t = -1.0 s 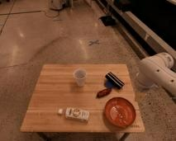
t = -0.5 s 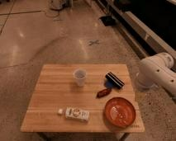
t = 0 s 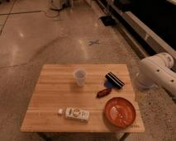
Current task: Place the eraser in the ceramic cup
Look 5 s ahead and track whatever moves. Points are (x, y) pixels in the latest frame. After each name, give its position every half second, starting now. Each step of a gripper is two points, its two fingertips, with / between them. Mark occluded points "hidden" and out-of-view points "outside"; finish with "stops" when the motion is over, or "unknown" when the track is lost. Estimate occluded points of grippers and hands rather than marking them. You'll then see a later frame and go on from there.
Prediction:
black striped eraser: (115, 80) (115, 80) (115, 80) (115, 80) (115, 80) (115, 80) (115, 80) (115, 80) (115, 80) (114, 80) (112, 77)
robot's right gripper: (135, 101)/(131, 84) (135, 101)/(131, 84) (135, 100)/(131, 84) (125, 94)/(122, 79) (113, 88)/(113, 75) (107, 86)/(107, 73) (108, 83)/(109, 72) (110, 82)/(112, 71) (110, 82)/(111, 72) (110, 79)/(110, 75) (108, 74)/(108, 73)

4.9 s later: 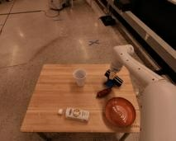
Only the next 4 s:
black striped eraser: (114, 78) (105, 74) (97, 71) (89, 67) (84, 65) (78, 66) (74, 67) (75, 66) (79, 75)
robot's right gripper: (109, 75)/(109, 74) (102, 70)/(102, 69) (92, 66)/(92, 65) (85, 63)/(85, 62) (81, 62)/(81, 61) (76, 63)/(75, 61) (72, 67)/(71, 59) (73, 72)/(72, 55) (74, 74)/(73, 57)

